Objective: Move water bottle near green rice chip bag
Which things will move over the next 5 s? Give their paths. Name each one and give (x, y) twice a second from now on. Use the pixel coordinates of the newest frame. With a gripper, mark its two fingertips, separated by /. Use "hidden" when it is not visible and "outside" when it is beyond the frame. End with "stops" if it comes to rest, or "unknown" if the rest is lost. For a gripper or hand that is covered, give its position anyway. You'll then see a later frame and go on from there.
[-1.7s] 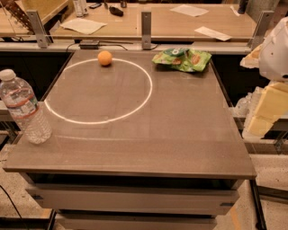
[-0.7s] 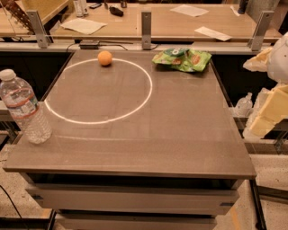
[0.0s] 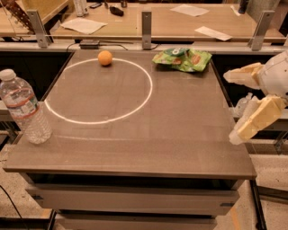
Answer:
robot gripper: (225, 76)/(234, 140) (203, 84)/(216, 143) (195, 87)/(209, 145) (182, 101)/(187, 165) (162, 109)/(157, 176) (141, 113)/(124, 178) (129, 111)/(102, 170) (117, 107)/(84, 165) (100, 105)/(61, 162) (83, 101)/(40, 158) (67, 94)/(23, 151)

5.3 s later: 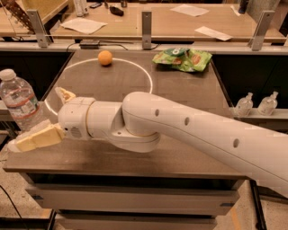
clear plastic water bottle: (25, 108) (25, 108) (25, 108) (26, 110) (37, 110) (69, 110) (104, 106) (124, 102) (128, 101) (129, 100) (134, 97)
robot gripper: (57, 90)/(11, 146) (47, 93)/(7, 143) (37, 96)/(2, 139) (35, 104)/(12, 128) (48, 105)/(26, 125) (80, 106)/(57, 123) (114, 104)/(91, 117) (135, 101)/(111, 111) (139, 100)/(114, 110) (140, 99)/(116, 108) (144, 96)/(121, 105)

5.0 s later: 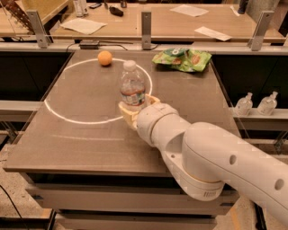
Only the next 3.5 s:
clear plastic water bottle: (134, 97) (158, 80) (183, 62) (194, 63) (193, 63) (191, 62) stops
robot gripper: (144, 96)/(121, 105) (170, 81)/(146, 88) (195, 66)/(172, 71) (205, 67)/(182, 70) (204, 67)/(182, 70) (202, 67)/(180, 69) (201, 67)/(178, 68) (201, 67)/(177, 68)

